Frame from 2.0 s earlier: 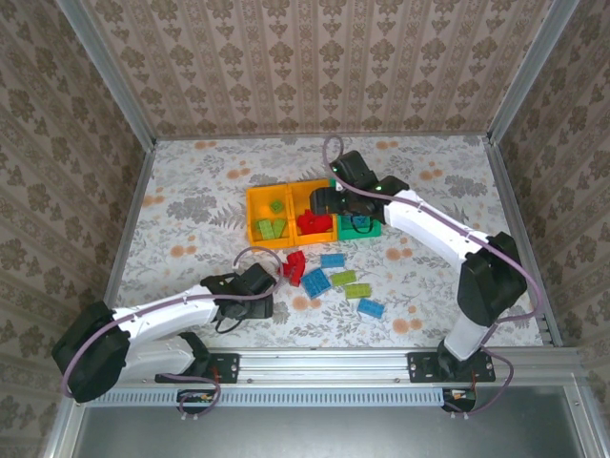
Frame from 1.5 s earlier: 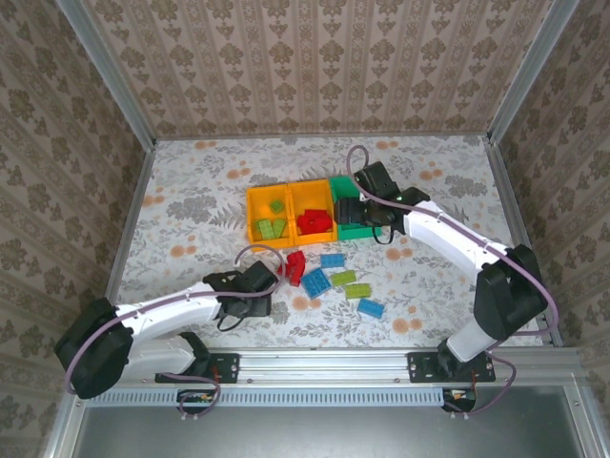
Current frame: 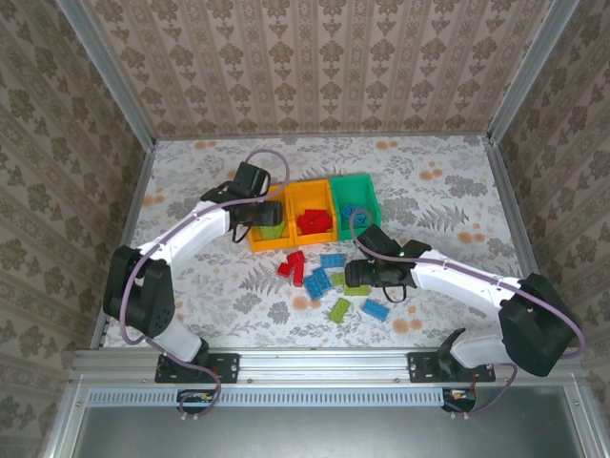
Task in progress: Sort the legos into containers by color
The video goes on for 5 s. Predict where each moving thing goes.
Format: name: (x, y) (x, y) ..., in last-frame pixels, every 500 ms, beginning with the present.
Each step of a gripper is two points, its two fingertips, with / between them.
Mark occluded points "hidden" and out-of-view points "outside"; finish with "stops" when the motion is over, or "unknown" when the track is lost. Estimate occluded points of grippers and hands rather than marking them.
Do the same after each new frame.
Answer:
long lime green brick: (339, 310) (339, 310) (339, 310) hidden hidden hidden hidden (274, 211) stops
robot's left gripper: (254, 214)/(275, 215) (239, 218)/(273, 220) (235, 224)/(269, 227) (233, 228)/(267, 232) (227, 237)/(261, 240) (223, 255)/(257, 257) (226, 259)/(260, 262) (227, 268)/(261, 271) stops
robot's right gripper: (352, 278)/(381, 276) (336, 301)/(362, 305) (328, 309)/(354, 314) (342, 312)/(352, 313) (304, 254)/(313, 254) (274, 214)/(282, 214) (265, 216)/(291, 216) (319, 255)/(341, 250) (358, 284)/(384, 278) (368, 309)/(397, 301) (370, 313)/(383, 308)

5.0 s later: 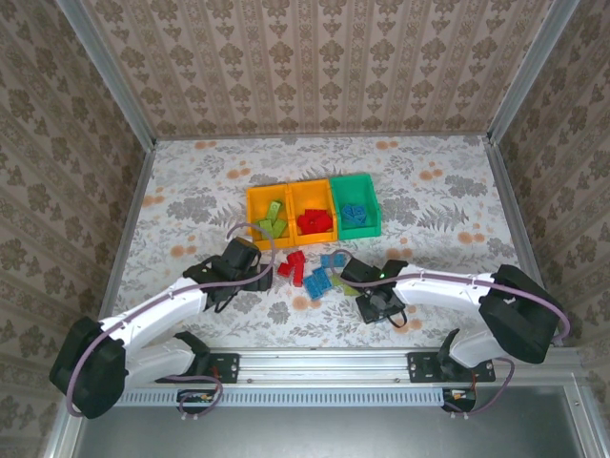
long lime green brick: (274, 211) (274, 211) (274, 211) (274, 211) (272, 201) (276, 199) stops
blue brick: (375, 309) hidden hidden hidden (352, 215) stops
robot's left gripper: (230, 270)/(264, 272) (230, 271)/(264, 273) (232, 270)/(266, 273) (233, 271)/(267, 274) (234, 271)/(267, 274) (238, 269)/(271, 273) (262, 266)/(293, 272) (287, 269)/(305, 272) (297, 267)/(305, 269) (290, 271)/(295, 272) (287, 270)/(302, 274)
robot's right gripper: (370, 313)/(383, 308) (376, 277)/(386, 276) (352, 223)/(361, 223) (351, 213)/(360, 212) (340, 201)/(368, 200) (353, 220)/(386, 219) (362, 249)/(392, 250) stops

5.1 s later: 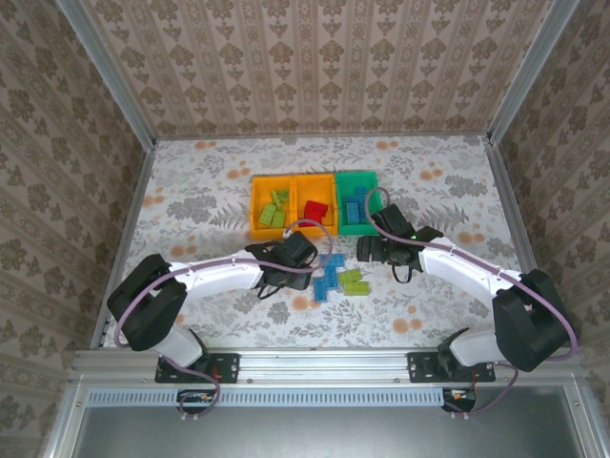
long red brick: hidden hidden (306, 274) (306, 274) (307, 261) (307, 229) (307, 197) hidden (318, 199) stops
robot's left gripper: (286, 271)/(302, 276) (289, 272)/(307, 278) (292, 275)/(309, 281) (295, 277)/(309, 282) (298, 280)/(307, 283) (301, 264)/(309, 267) (301, 204)/(309, 205) (305, 194)/(321, 197) (282, 208)/(312, 215) (260, 253)/(287, 261) (267, 260)/(291, 267)
robot's right gripper: (365, 250)/(396, 252) (365, 250)/(397, 252) (365, 250)/(397, 252) (365, 250)/(397, 252) (366, 250)/(398, 252) (366, 250)/(398, 251) (359, 256)/(389, 257) (356, 258)/(385, 260) (353, 260)/(383, 261) stops

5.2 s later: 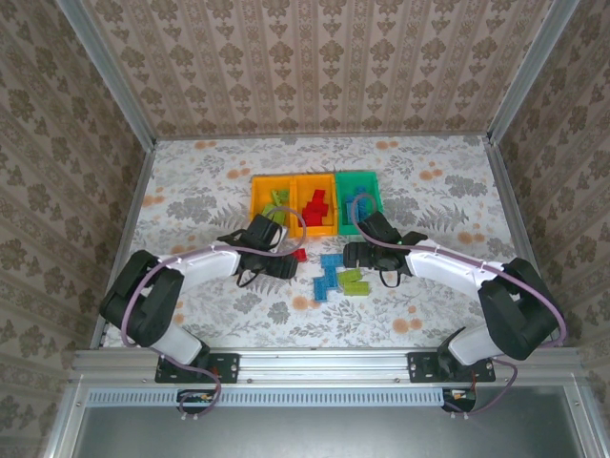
robot's left gripper: (268, 261)/(290, 268) (273, 261)/(286, 264) (275, 256)/(284, 258) (271, 256)/(286, 260) (276, 262)/(293, 266) (278, 260)/(293, 263) (280, 261)/(288, 263) (283, 243)/(291, 245) (307, 201)/(314, 202) (303, 192)/(333, 197) (285, 190)/(318, 197)
robot's right gripper: (351, 257)/(381, 258) (350, 258)/(381, 259) (350, 259)/(381, 259) (350, 259)/(381, 259) (350, 258)/(381, 259) (350, 258)/(381, 259) (351, 258)/(382, 259) (351, 258)/(382, 259) (349, 259)/(380, 260) (336, 262)/(367, 262) (318, 258)/(350, 256)

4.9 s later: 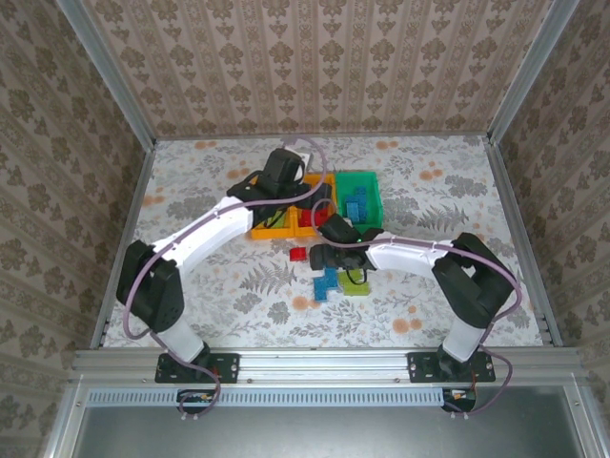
blue brick: (320, 289) (320, 289) (320, 289) (320, 289) hidden hidden hidden hidden hidden hidden (358, 213)
robot's left gripper: (292, 186)/(325, 193) (251, 221)/(284, 221) (247, 240)/(281, 242) (282, 269)/(313, 278) (294, 287)/(321, 296) (304, 292)/(332, 300) (310, 294)/(322, 297) (301, 285)/(311, 288) (330, 220)/(339, 223) (360, 203)/(368, 206) (347, 199)/(374, 208)
robot's right gripper: (319, 259)/(351, 257) (325, 259)/(347, 257) (336, 234)/(357, 233) (356, 191)/(376, 192) (348, 188)/(376, 190) (350, 189)/(379, 191) (354, 193)/(383, 194) (361, 207)/(391, 208) (380, 236)/(411, 239) (382, 244)/(412, 250) (379, 243)/(409, 249)

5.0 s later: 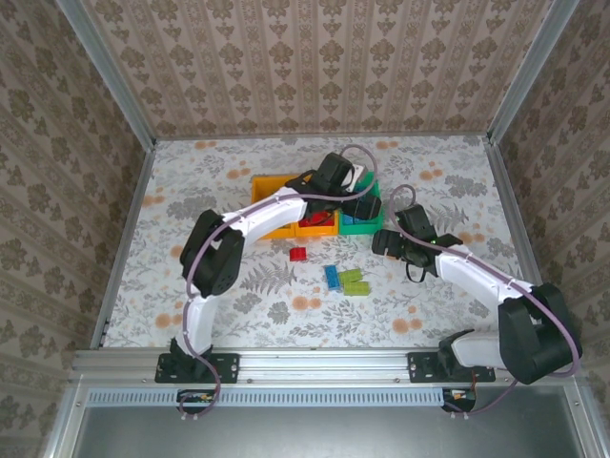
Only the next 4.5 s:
blue brick: (331, 277) (331, 277) (333, 269) (337, 260) (339, 252) hidden hidden (367, 192) (367, 192) hidden
robot's left gripper: (347, 199)/(375, 208) (290, 195)/(322, 198) (239, 229)/(271, 225) (225, 243)/(257, 237) (231, 253)/(264, 250) (243, 258)/(276, 258) (264, 257)/(296, 261) (275, 249)/(307, 252) (285, 252)/(304, 254) (290, 254)/(305, 257)
robot's right gripper: (379, 243)/(409, 249) (329, 260)/(358, 257) (317, 271)/(337, 266) (321, 273)/(330, 270) (339, 223)/(349, 221) (355, 184)/(365, 184) (358, 174)/(371, 175) (349, 179)/(377, 181) (359, 177)/(392, 181) (367, 186)/(400, 190)

